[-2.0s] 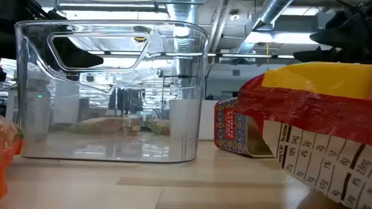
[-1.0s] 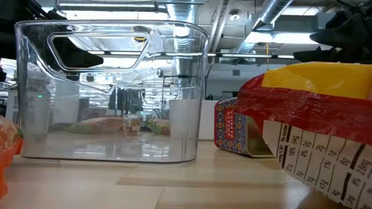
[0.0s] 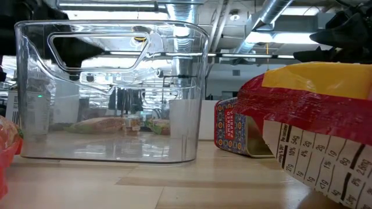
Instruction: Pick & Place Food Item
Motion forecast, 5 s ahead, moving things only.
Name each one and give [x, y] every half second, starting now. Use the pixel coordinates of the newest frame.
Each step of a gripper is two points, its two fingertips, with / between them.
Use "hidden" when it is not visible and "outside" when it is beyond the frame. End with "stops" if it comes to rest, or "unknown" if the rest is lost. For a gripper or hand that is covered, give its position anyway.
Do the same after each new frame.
robot's left gripper: [105, 50]/[105, 50] outside outside outside outside outside outside outside outside outside [125, 24]/[139, 20]
robot's right gripper: [309, 40]/[294, 56] [309, 39]/[294, 55] [307, 12]/[292, 34] outside outside outside outside outside outside outside outside

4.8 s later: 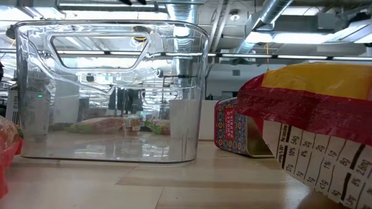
pink and green ramen packet: [98, 125] [98, 125] [98, 125] [98, 125] [98, 125] [98, 125] [99, 125] [100, 125] [101, 124] [102, 122] [104, 121]
robot's left gripper: [132, 6]/[145, 5] [103, 53]/[121, 50] [104, 76]/[120, 79] [97, 98]/[108, 100] [96, 110]/[106, 112] [95, 115]/[104, 117] [97, 119]/[106, 120] [94, 122]/[101, 123] [97, 123]/[101, 123] [102, 116]/[103, 116] [106, 111]/[106, 111]

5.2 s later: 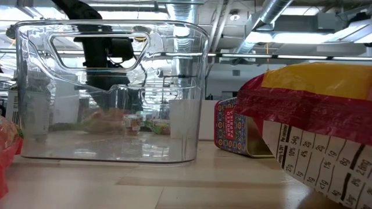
pink and green ramen packet: [105, 120] [106, 114] [115, 85] [130, 43] [141, 28] [149, 41] [151, 60] [151, 76] [148, 89] [146, 103] [146, 116]
robot's left gripper: [107, 111]/[107, 111] [107, 101]/[107, 101] [111, 78]/[111, 78] [131, 33]/[131, 33] [144, 15]/[144, 15] [154, 31]/[154, 31] [158, 52]/[158, 52] [152, 66]/[152, 66] [148, 86]/[148, 86] [152, 88]/[152, 88] [151, 104]/[151, 104]

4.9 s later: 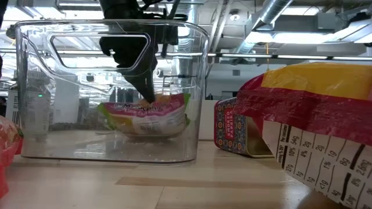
robot's left gripper: [152, 103]/[152, 103] [150, 105]/[150, 105] [153, 93]/[152, 93] [168, 31]/[168, 22] outside outside outside outside [98, 32]/[87, 10] [58, 40]/[40, 20] [8, 60]/outside

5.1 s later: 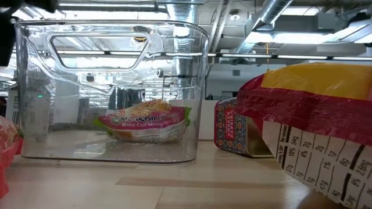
bottle with white label: [30, 105] [30, 105] [30, 105] [28, 105] [27, 105] [69, 30] hidden hidden hidden hidden hidden
robot's left gripper: [2, 69]/outside [8, 101]/outside [27, 116]/[19, 114] [39, 118]/[34, 116] [38, 116]/[34, 110] [67, 24]/[58, 0] outside outside outside outside outside

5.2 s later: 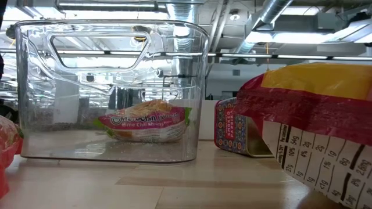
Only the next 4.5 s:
bottle with white label: hidden hidden hidden hidden [227, 1] [227, 1] [228, 1] [228, 1] [230, 2] [238, 1]
robot's left gripper: outside outside outside outside [224, 2]/outside [225, 1]/outside outside outside [215, 18]/outside [193, 26]/[197, 5]

